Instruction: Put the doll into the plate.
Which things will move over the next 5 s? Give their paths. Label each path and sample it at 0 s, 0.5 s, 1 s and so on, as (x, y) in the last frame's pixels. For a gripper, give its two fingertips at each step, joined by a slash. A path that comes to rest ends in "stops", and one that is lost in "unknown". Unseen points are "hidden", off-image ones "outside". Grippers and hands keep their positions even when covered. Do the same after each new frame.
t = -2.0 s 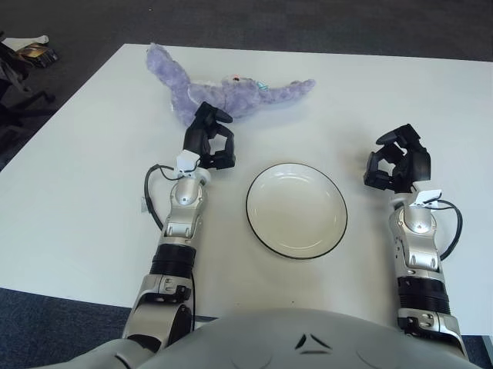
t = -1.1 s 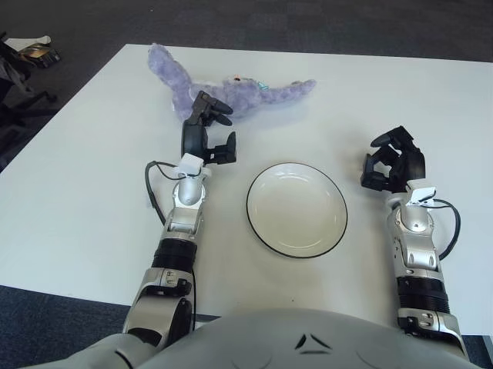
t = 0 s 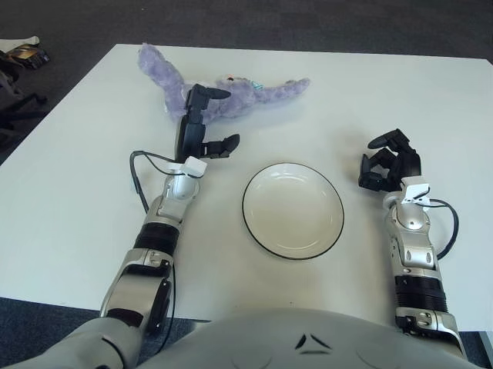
left gripper: (239, 135)/(230, 95) (232, 137)/(219, 86) (226, 139)/(208, 78) (220, 130)/(204, 63) (214, 121)/(201, 47) (209, 111)/(197, 32) (207, 114)/(213, 40) (207, 114)/(227, 46) (217, 107)/(233, 44) (223, 97)/(235, 42) (220, 97)/(231, 52)

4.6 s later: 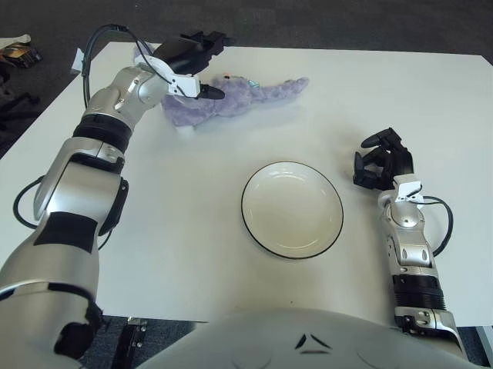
left gripper: (224, 95)/(235, 42) (220, 98)/(230, 55) (216, 100)/(225, 58) (217, 97)/(226, 53) (217, 102)/(226, 60) (213, 109)/(224, 72) (208, 110)/(216, 75) (204, 106)/(210, 71) (197, 107)/(204, 75) (196, 112)/(203, 81) (197, 114)/(204, 85)

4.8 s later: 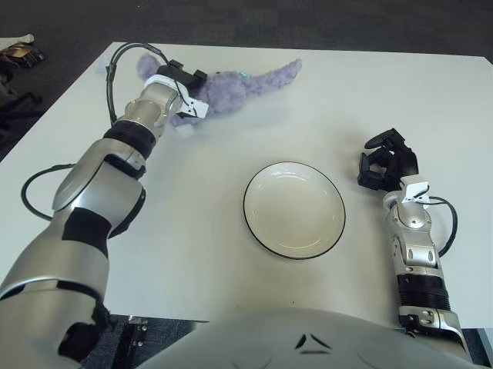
left gripper: (196, 115)/(204, 85) (198, 114)/(205, 85) (202, 115)/(209, 86) (210, 117)/(210, 86) (210, 123)/(210, 87) (208, 123)/(210, 86) (207, 122)/(209, 85) (205, 123)/(208, 85) stops

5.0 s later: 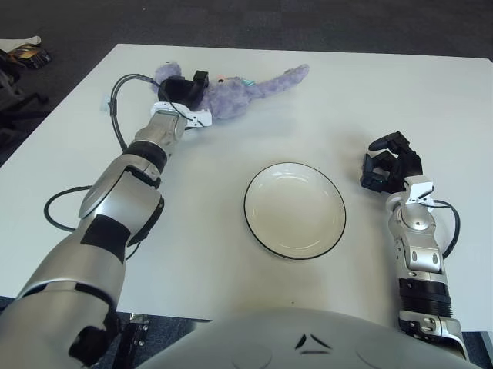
purple plush doll: (220, 95) (221, 95) (223, 95) (237, 101) (247, 107) stops
left gripper: (203, 122)/(206, 86) (203, 121)/(206, 85) (203, 120)/(207, 85) (209, 122)/(220, 89) (218, 122)/(229, 94) (226, 120)/(231, 95) (227, 111)/(229, 87) (228, 110)/(229, 87) (229, 111)/(230, 88) (228, 113)/(231, 90) (228, 115)/(232, 93)
right gripper: (367, 155)/(369, 148) (367, 155)/(369, 148) (367, 155)/(369, 148) (367, 155)/(369, 147) (366, 155)/(368, 147) (365, 155)/(368, 147) (365, 155)/(367, 146) (365, 154)/(367, 146) (364, 154)/(367, 145) (349, 136)/(359, 126) (334, 118)/(348, 103)

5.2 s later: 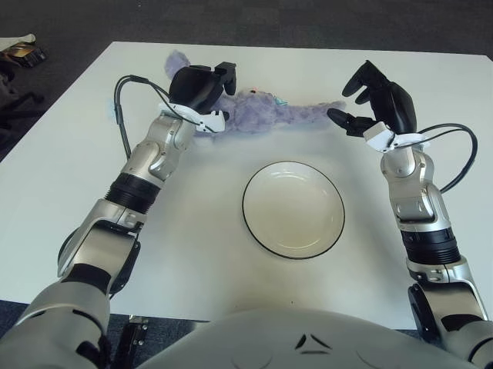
purple plush doll: (246, 108) (244, 108) (244, 107) (245, 107) (245, 106) (245, 106) (245, 106) (246, 104) (248, 97) stops
left gripper: (228, 115)/(232, 95) (227, 118)/(230, 98) (223, 126)/(230, 97) (220, 134)/(230, 96) (216, 141)/(229, 96) (215, 142)/(227, 96) (219, 139)/(226, 95) (223, 135)/(224, 94) (225, 127)/(223, 89) stops
right gripper: (328, 111)/(344, 95) (319, 107)/(331, 72) (315, 106)/(327, 71) (312, 106)/(322, 69) (308, 106)/(316, 68) (304, 111)/(308, 71) (302, 113)/(305, 70) stops

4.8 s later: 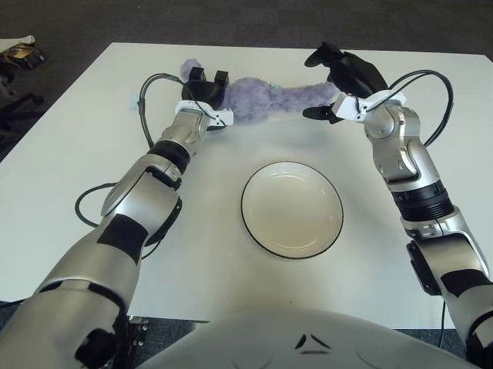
purple plush doll: (250, 97) (250, 98) (254, 102) (259, 106) (263, 109) (266, 111) (269, 112) (272, 113) (275, 114) stops
left gripper: (226, 125)/(223, 88) (223, 125)/(225, 87) (227, 125)/(232, 88) (231, 125)/(238, 90) (235, 125)/(244, 91) (243, 123)/(249, 93) (251, 121)/(254, 94) (257, 120)/(258, 96) (258, 119)/(261, 97) stops
right gripper: (303, 113)/(305, 65) (296, 114)/(297, 73) (295, 115)/(296, 75) (295, 117)/(296, 76) (294, 118)/(296, 78) (295, 121)/(295, 81) (296, 124)/(295, 84) (295, 126)/(293, 88) (291, 129)/(290, 94) (289, 129)/(289, 95) (290, 134)/(293, 96)

